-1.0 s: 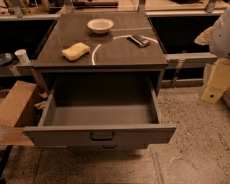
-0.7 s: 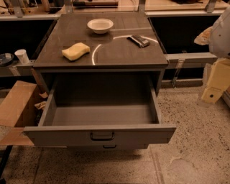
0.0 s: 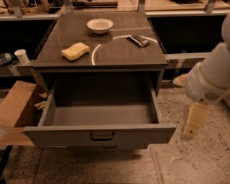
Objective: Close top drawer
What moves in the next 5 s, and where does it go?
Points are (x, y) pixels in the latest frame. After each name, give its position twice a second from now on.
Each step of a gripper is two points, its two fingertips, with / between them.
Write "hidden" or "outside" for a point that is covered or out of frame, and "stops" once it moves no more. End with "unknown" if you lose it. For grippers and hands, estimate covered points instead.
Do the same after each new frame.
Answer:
gray top drawer: (101, 111) (101, 111) (101, 111) (101, 111) (101, 111) (101, 111) (101, 111) (101, 109) (101, 104) (101, 103) (101, 101)
robot gripper: (174, 83)/(186, 138) (161, 112)/(170, 152) (148, 142)/(155, 166) (145, 151)/(148, 158) (142, 148)/(143, 150) (143, 148)/(144, 150) (143, 148)/(144, 151) (142, 135)/(149, 164) (143, 125)/(153, 172) (138, 123)/(147, 162) (134, 124)/(140, 144)

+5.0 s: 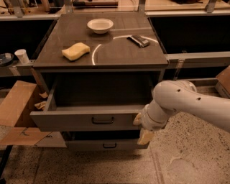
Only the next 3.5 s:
gray top drawer: (101, 101) (101, 99) (101, 97) (101, 96) (101, 94) (101, 93) (101, 93) (102, 88)
robot gripper: (134, 124)/(140, 144) (134, 122)/(138, 133) (134, 120)/(136, 123) (134, 118)/(135, 120) (134, 115)/(135, 117) (134, 112)/(135, 117) (134, 109)/(137, 123) (137, 97)/(141, 128)

